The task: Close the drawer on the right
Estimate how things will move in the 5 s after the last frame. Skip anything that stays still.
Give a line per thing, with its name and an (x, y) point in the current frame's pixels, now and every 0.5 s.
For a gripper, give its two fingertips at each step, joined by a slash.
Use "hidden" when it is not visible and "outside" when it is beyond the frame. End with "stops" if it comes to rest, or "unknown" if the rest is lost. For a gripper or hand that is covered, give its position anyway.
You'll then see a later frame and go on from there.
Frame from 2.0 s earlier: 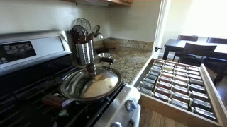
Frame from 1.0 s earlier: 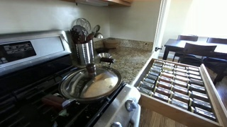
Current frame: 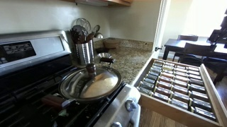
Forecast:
gripper: (225, 49)/(212, 50) (222, 51)/(208, 52) (220, 57)/(206, 57) (215, 65)/(200, 64) (216, 72)/(201, 70) (219, 75)/(203, 73) (217, 79)/(201, 77) (217, 85)/(201, 83) (212, 84)/(197, 82) (212, 85)/(196, 82) (209, 84)/(194, 81)

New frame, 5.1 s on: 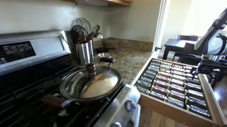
wooden spice drawer: (172, 85) (164, 83) (155, 81) (148, 79) stops
gripper: (208, 83)/(193, 80) (191, 78)/(178, 75) (178, 73)/(166, 70) (182, 74)/(170, 71) (193, 74)/(180, 72) (194, 75)/(181, 73) (189, 75)/(177, 72) (179, 73)/(172, 70) (176, 73)/(170, 71) (180, 74)/(170, 71) (179, 75)/(169, 72)

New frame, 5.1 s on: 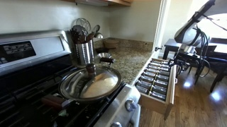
wooden spice drawer: (148, 79) (146, 79) (145, 78) (139, 77) (137, 76) stops
gripper: (178, 75)/(169, 72) (175, 75)/(167, 72) (171, 74)/(164, 71) (165, 70)/(157, 68) (160, 69)/(153, 66) (171, 71)/(160, 68) (174, 71)/(163, 69) (174, 71)/(162, 69) (174, 72)/(163, 69) (172, 73)/(166, 71) (164, 75)/(163, 74)

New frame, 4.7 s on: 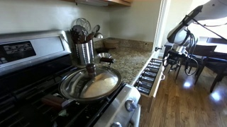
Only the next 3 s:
wooden spice drawer: (137, 76) (137, 76) (135, 75) (131, 74) (128, 73) stops
gripper: (168, 74)/(164, 72) (163, 74)/(163, 74) (161, 74)/(161, 74) (155, 72)/(155, 72) (152, 70)/(152, 70) (161, 69)/(157, 67) (174, 69)/(164, 65)

